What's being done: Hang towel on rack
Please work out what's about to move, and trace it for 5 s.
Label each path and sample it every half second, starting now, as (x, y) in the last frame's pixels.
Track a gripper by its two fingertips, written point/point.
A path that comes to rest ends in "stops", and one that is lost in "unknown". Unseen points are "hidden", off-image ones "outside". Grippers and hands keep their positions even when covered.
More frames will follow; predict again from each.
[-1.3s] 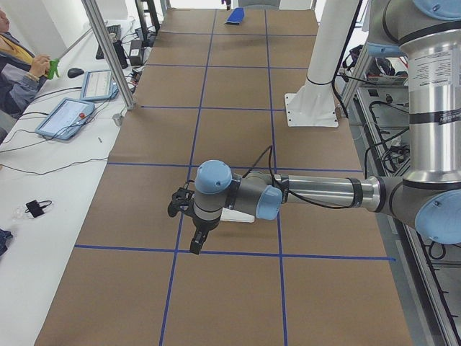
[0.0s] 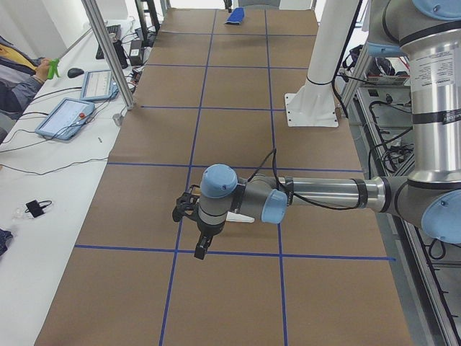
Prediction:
blue towel: (235, 17) (235, 17) (235, 17) (235, 17) (235, 17) (235, 17) (235, 17) (235, 17) (230, 12) (222, 6) (216, 9)
robot's left gripper: (201, 255)/(212, 231) (202, 256)/(212, 232) (202, 257)/(212, 233) (203, 258)/(213, 234) (203, 259)/(213, 235) (202, 259)/(212, 235) (202, 259)/(212, 235) (202, 258)/(212, 234) (201, 257)/(210, 233) (202, 254)/(211, 229) (205, 237)/(208, 212)
robot's right gripper: (230, 15)/(226, 12) (230, 16)/(227, 13) (231, 17)/(228, 14) (233, 18)/(231, 16) (229, 13)/(228, 11) (230, 12)/(230, 8) (237, 15)/(236, 11) (238, 15)/(237, 12) (236, 12)/(236, 12) (223, 1)/(223, 1) outside

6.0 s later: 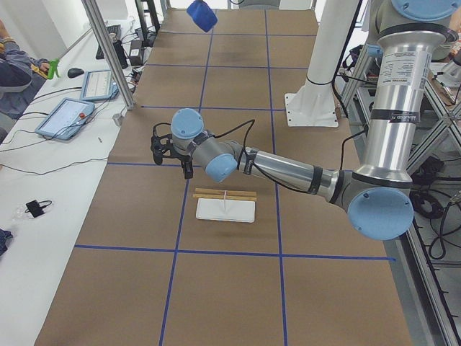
blue towel: (202, 15) (205, 28) (207, 39) (207, 43) (208, 46) (210, 48) (212, 50) (212, 51) (213, 53) (215, 54) (215, 56)
robot's left gripper: (186, 172)/(183, 149) (184, 148)/(180, 126) (188, 126)/(182, 106) (191, 113)/(181, 95) (199, 99)/(195, 79) (203, 93)/(195, 75) (208, 87)/(193, 77) (215, 81)/(197, 76) (221, 77)/(203, 72) stops
robot's right gripper: (201, 6)/(201, 5) (206, 19)/(206, 19) (207, 27)/(207, 27) (208, 31)/(208, 31) (207, 34)/(207, 34) (210, 35)/(209, 35) (213, 37)/(213, 37) (213, 39)/(213, 39) (215, 42)/(215, 42) stops

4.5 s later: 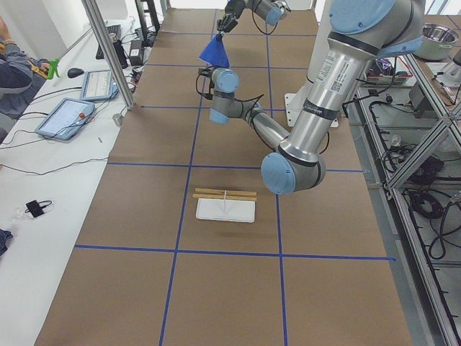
blue towel: (215, 54) (215, 56) (216, 56) (217, 56) (218, 55) hidden hidden hidden hidden (209, 175) (198, 178)
robot's left gripper: (222, 77)/(205, 72) (224, 76)/(206, 71) (226, 79)/(208, 74) (228, 80)/(210, 74) (226, 78)/(214, 74) (221, 77)/(220, 77) (217, 89)/(217, 89) (207, 108)/(206, 108) (205, 129)/(204, 128) (201, 154)/(201, 153) (189, 161)/(189, 161)
robot's right gripper: (217, 42)/(217, 42) (216, 45)/(216, 45) (217, 45)/(217, 45) (220, 44)/(219, 44) (221, 44)/(221, 44) (221, 43)/(221, 43) (222, 40)/(216, 42) (222, 36)/(211, 39) (216, 39)/(207, 41) (214, 41)/(206, 42) (206, 38)/(200, 37)

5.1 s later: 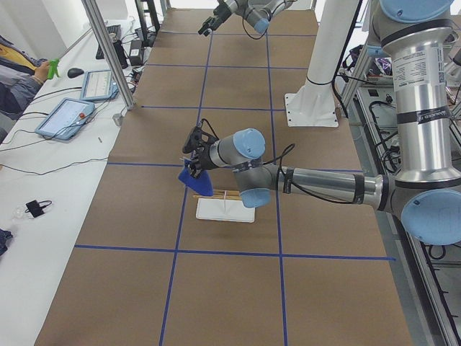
blue towel: (196, 179) (186, 176) (177, 173) (168, 170) (166, 167) (177, 162) (188, 157) (205, 168) (221, 182) (221, 189) (220, 195)
robot's left gripper: (188, 163)/(188, 163) (185, 153)/(185, 152) (169, 157)/(169, 157) (155, 155)/(155, 155) (146, 138)/(146, 138) (143, 131)/(143, 131) (175, 139)/(175, 138) (208, 156)/(209, 156) (216, 170)/(217, 169) (214, 180)/(216, 177) (209, 200)/(216, 181)

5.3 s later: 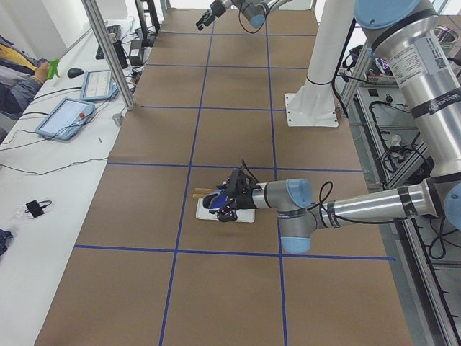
blue towel: (220, 200) (225, 201) (230, 203) (235, 205) stops
robot's left gripper: (210, 212)/(217, 189) (209, 208)/(215, 184) (196, 206)/(200, 181) (173, 215)/(179, 191) (169, 222)/(176, 198) (185, 230)/(190, 205) (201, 234)/(205, 209) (210, 230)/(213, 204) (210, 231)/(214, 205) (208, 237)/(216, 212) (208, 241)/(215, 215)
robot's right gripper: (198, 32)/(196, 28) (197, 30)/(195, 27) (194, 23)/(193, 20) (188, 13)/(188, 7) (199, 8)/(196, 1) (213, 12)/(210, 6) (214, 12)/(211, 7) (213, 4)/outside (223, 1)/outside (231, 3)/outside (232, 3)/outside

